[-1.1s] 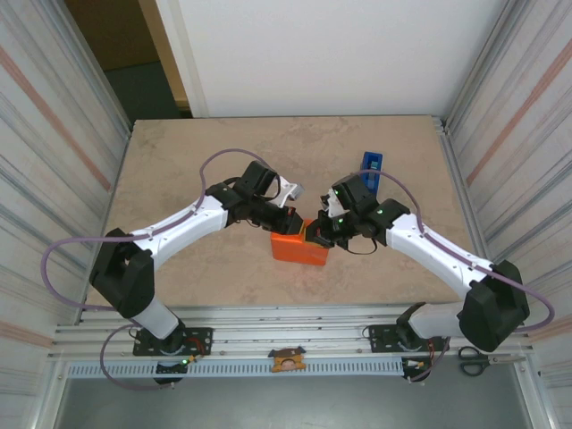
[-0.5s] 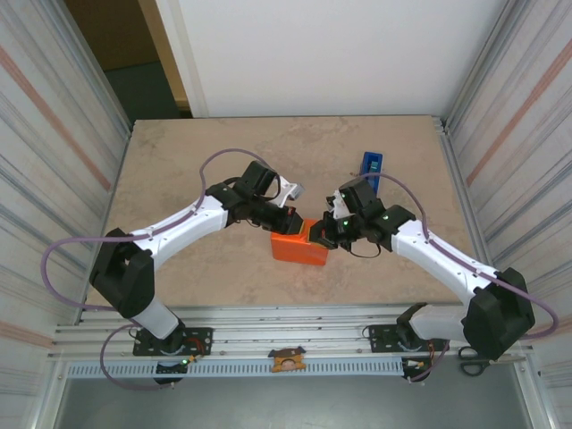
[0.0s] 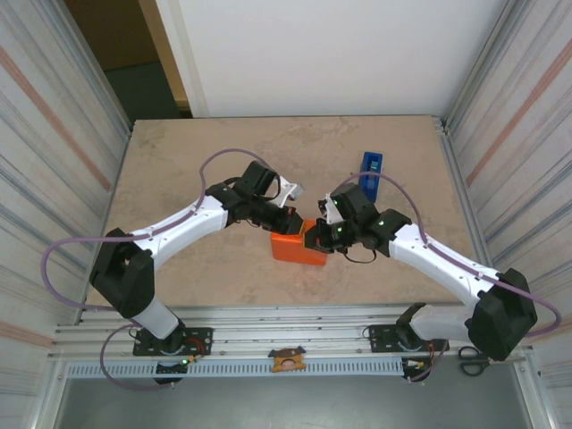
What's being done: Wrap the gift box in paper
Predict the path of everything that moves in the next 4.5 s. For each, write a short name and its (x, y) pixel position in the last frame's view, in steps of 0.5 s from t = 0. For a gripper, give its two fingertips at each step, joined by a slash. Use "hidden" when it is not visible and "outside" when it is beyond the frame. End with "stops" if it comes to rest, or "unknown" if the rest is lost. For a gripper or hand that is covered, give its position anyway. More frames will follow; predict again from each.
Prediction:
orange wrapped gift box: (300, 240) (300, 240) (300, 239) (301, 234) (302, 228) (303, 214) (303, 200) stops
robot's left gripper: (303, 230)/(304, 231) (302, 228)/(305, 229) (298, 214)/(305, 215) (256, 240)/(271, 251) (271, 230)/(284, 240) (274, 213)/(284, 215) (234, 212)/(250, 211) (184, 207)/(211, 209) (181, 201)/(209, 204) (179, 201)/(208, 204)
robot's right gripper: (303, 243)/(304, 244) (311, 234)/(312, 235) (335, 237)/(349, 238) (325, 261)/(345, 251) (321, 250)/(334, 241) (321, 220)/(330, 215) (349, 200)/(374, 193) (384, 214)/(413, 217) (384, 199)/(413, 203) (385, 195)/(415, 199)

